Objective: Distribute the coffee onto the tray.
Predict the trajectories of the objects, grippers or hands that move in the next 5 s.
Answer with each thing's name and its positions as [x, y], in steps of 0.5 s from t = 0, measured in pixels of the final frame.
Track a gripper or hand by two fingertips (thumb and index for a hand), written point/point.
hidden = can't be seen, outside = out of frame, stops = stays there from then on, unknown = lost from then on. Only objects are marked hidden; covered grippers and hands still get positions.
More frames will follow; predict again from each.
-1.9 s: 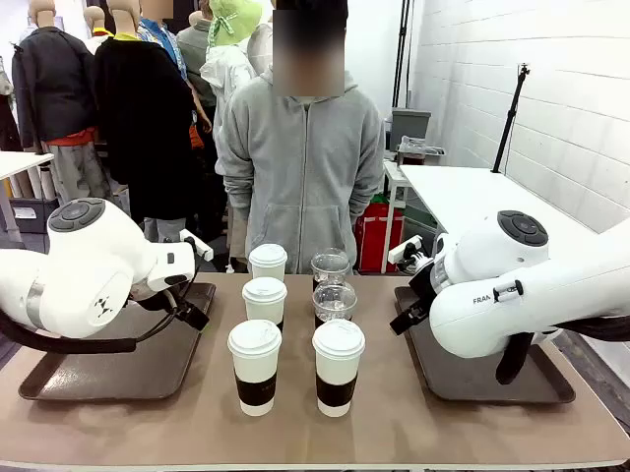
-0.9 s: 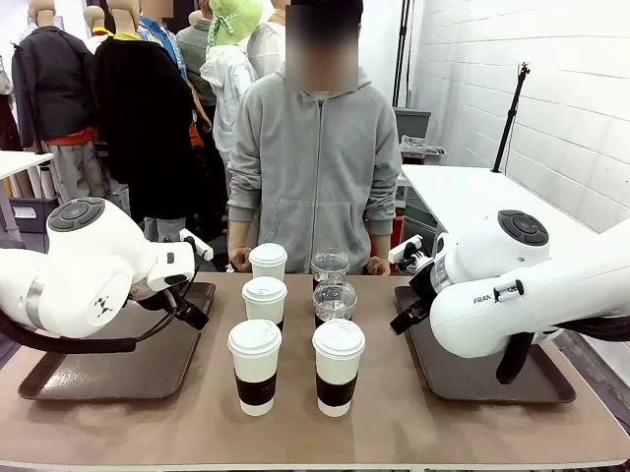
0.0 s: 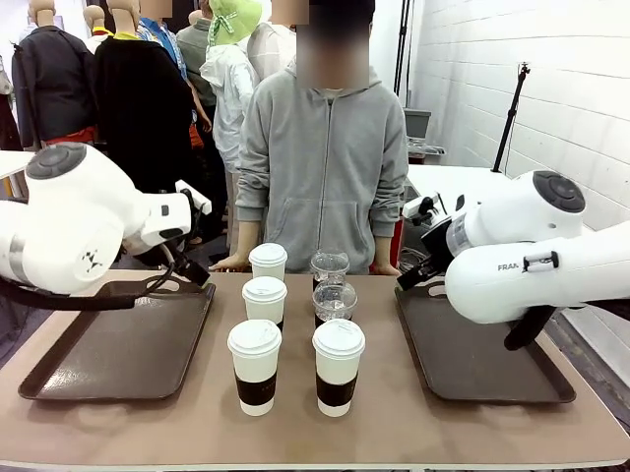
white lidded paper cup with black sleeve: [265, 315] [265, 315] [265, 315] [265, 315] [265, 315] [265, 315] [265, 315] [249, 289] [201, 254] [121, 256] [98, 290]
hand on the left: [232, 265]/[210, 267] [251, 273]/[234, 276] [256, 274]/[243, 281] [252, 269]/[242, 276] [223, 233]/[211, 243] [288, 271]/[257, 289] [285, 278]/[265, 304] [268, 252]/[244, 270] [222, 224]/[185, 231] [138, 220]/[101, 226] [120, 264]/[72, 269]
hand on the right: [379, 269]/[401, 273] [371, 275]/[380, 282] [373, 277]/[380, 285] [373, 277]/[380, 286] [373, 277]/[380, 286] [371, 276]/[378, 285] [372, 276]/[378, 285] [372, 276]/[378, 285] [372, 277]/[379, 286] [370, 276]/[377, 285] [367, 275]/[374, 284]
robot's left gripper: [206, 282]/[175, 262] [205, 267]/[175, 245] [204, 263]/[180, 244] [199, 259]/[175, 241] stops
robot's right gripper: [431, 267]/[400, 283] [430, 257]/[399, 271] [435, 249]/[410, 262] [438, 253]/[416, 266] [439, 253]/[417, 266] [440, 253]/[417, 265] [440, 253]/[417, 265] [440, 252]/[417, 265] [430, 243]/[410, 258] stops

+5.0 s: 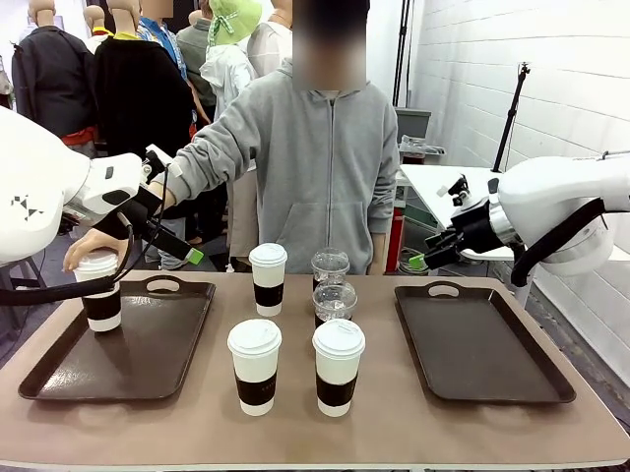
white lidded paper cup with black sleeve: [98, 290] [94, 299] [92, 305] stops
hand on the left: [120, 264]/[72, 269] [116, 267]/[64, 276] [127, 264]/[73, 264] [202, 252]/[175, 247] [230, 262]/[217, 260] [240, 269]/[229, 269] [251, 269]/[240, 272] [256, 262]/[247, 268] [256, 245]/[250, 259] [260, 243]/[257, 262] [265, 241]/[264, 265]
robot's right gripper: [427, 246]/[411, 263] [424, 256]/[413, 272] [413, 231]/[404, 247] [400, 229]/[392, 244] [398, 230]/[391, 246] [398, 231]/[392, 247] [396, 257]/[392, 275] [381, 271]/[379, 290] [380, 271]/[379, 290] [377, 270]/[376, 289] [363, 273]/[363, 292]

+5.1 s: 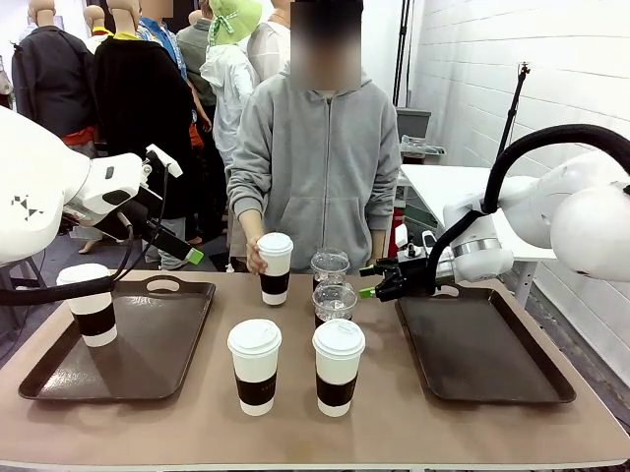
white lidded paper cup with black sleeve: [275, 268] [264, 248] [207, 235] [146, 248] [110, 260] [106, 270] [110, 278] stops
clear plastic cup with amber drink: [329, 282] [329, 282] [329, 282] [329, 282] [329, 282] [329, 282] [328, 282] [328, 278] [344, 258] [381, 244] [410, 252]
hand on the left: [266, 241]/[266, 265] [258, 224]/[256, 247] [219, 209]/[192, 234] [160, 223]/[126, 235] [128, 240]/[85, 235] [124, 254]/[75, 239] [134, 262]/[90, 249] [176, 258]/[144, 252] [241, 271]/[225, 276] [270, 278]/[261, 288] [268, 278]/[259, 288]
hand on the right: [365, 273]/[372, 282] [365, 273]/[372, 282] [365, 273]/[372, 282] [364, 272]/[371, 281] outside outside outside outside outside [381, 276]/[388, 285] [383, 277]/[388, 286]
robot's right gripper: [361, 274]/[361, 293] [352, 277]/[352, 295] [346, 278]/[346, 296] [339, 276]/[341, 294] [330, 274]/[332, 291] [325, 278]/[327, 293] [322, 283]/[325, 296] [321, 283]/[323, 293] [333, 260]/[335, 269] [378, 243]/[381, 253] [404, 258]/[407, 268]

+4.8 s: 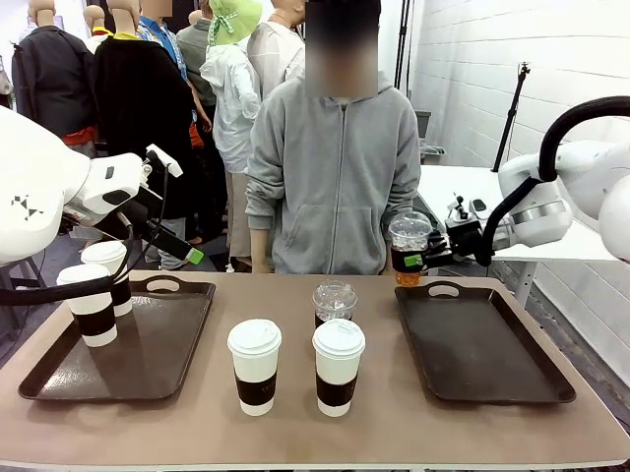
white lidded paper cup with black sleeve: [255, 366] [255, 366] [255, 366] [255, 366] [255, 366] [255, 366] [255, 366] [255, 366] [244, 311] [215, 272] [172, 268]
clear plastic cup with amber drink: [408, 249] [411, 256] [425, 265] [438, 274] [439, 285] [440, 291] stops
hand on the left: [268, 278]/[259, 288] [268, 277]/[259, 287] [264, 275]/[255, 284] [261, 272]/[251, 280] [244, 257]/[231, 271] [248, 276]/[212, 299] [281, 319]/[213, 343] [279, 325]/[239, 345] [259, 273]/[229, 289] [229, 242]/[200, 246] [192, 245]/[154, 239]
hand on the right: [383, 277]/[389, 286] [382, 277]/[388, 286] [375, 277]/[381, 286] [368, 276]/[375, 285] stops
robot's right gripper: [402, 252]/[404, 262] [404, 259]/[407, 269] [409, 264]/[412, 274] [430, 278]/[433, 288] [431, 288]/[435, 300] [431, 294]/[435, 306] [430, 295]/[434, 307] [432, 290]/[439, 307] [443, 293]/[450, 309] [461, 296]/[467, 311] [463, 296]/[468, 312]

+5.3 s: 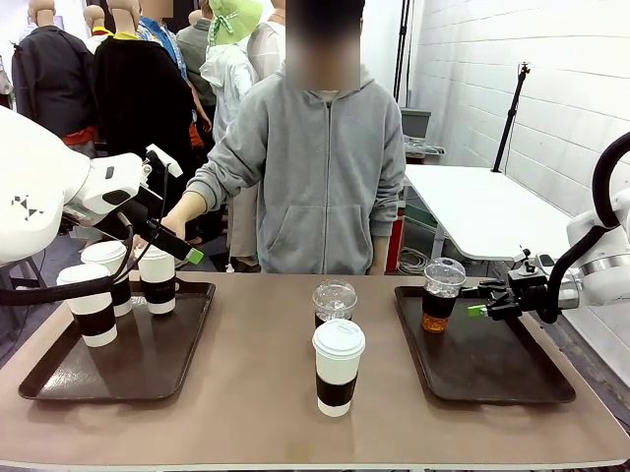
hand on the left: [178, 252]/[137, 249] [178, 262]/[134, 253] [242, 245]/[225, 251] [258, 253]/[246, 262] [261, 266]/[250, 275] [261, 275]/[250, 284] [256, 276]/[246, 285] [251, 277]/[241, 287] stops
hand on the right: [367, 276]/[374, 285] [370, 276]/[377, 285] [374, 276]/[381, 285] [378, 278]/[384, 286] [381, 279]/[387, 288] [379, 280]/[385, 289] [370, 279]/[377, 287] [361, 277]/[368, 286] [372, 236]/[381, 252] [383, 196]/[395, 217] [359, 243]/[380, 269]
robot's right gripper: [463, 296]/[468, 312] [466, 296]/[471, 311] [471, 303]/[475, 319] [469, 312]/[475, 330] [460, 321]/[467, 340] [443, 322]/[449, 342] [430, 321]/[435, 341] [431, 321]/[435, 341] [419, 321]/[423, 342] [400, 325]/[403, 346] [388, 320]/[391, 342]

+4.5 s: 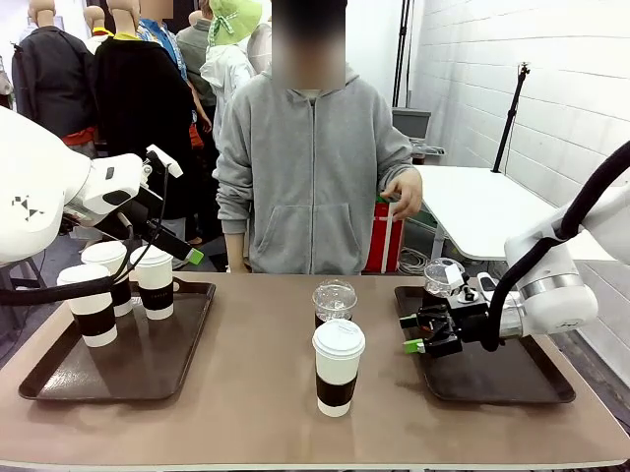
white lidded paper cup with black sleeve: [337, 366] [337, 366] [337, 366] [336, 358] [333, 338] [290, 238] [264, 243] [237, 247] [211, 252] [183, 274] [156, 297]
hand on the left: [249, 279]/[240, 289] [248, 276]/[239, 286] [247, 273]/[237, 283] [246, 271]/[237, 280] [247, 268]/[238, 277] [267, 229]/[259, 246] [253, 227]/[237, 245] [239, 225]/[215, 245] [224, 223]/[193, 244] [199, 255]/[167, 256] [174, 288]/[141, 268]
hand on the right: [383, 196]/[395, 217] [359, 243]/[380, 269] [334, 291]/[364, 320] [320, 311]/[352, 342] [319, 289]/[345, 318] [282, 206]/[294, 224] [312, 227]/[323, 241] [342, 247]/[351, 257] [372, 267]/[379, 273] [371, 268]/[377, 275] [371, 268]/[374, 276]
robot's right gripper: [400, 325]/[403, 346] [388, 320]/[391, 342] [403, 321]/[405, 342] [429, 323]/[429, 344] [429, 323]/[430, 345] [429, 324]/[430, 345] [429, 324]/[430, 345] [426, 322]/[427, 343] [411, 319]/[413, 341] [394, 314]/[393, 336] [378, 316]/[375, 338]

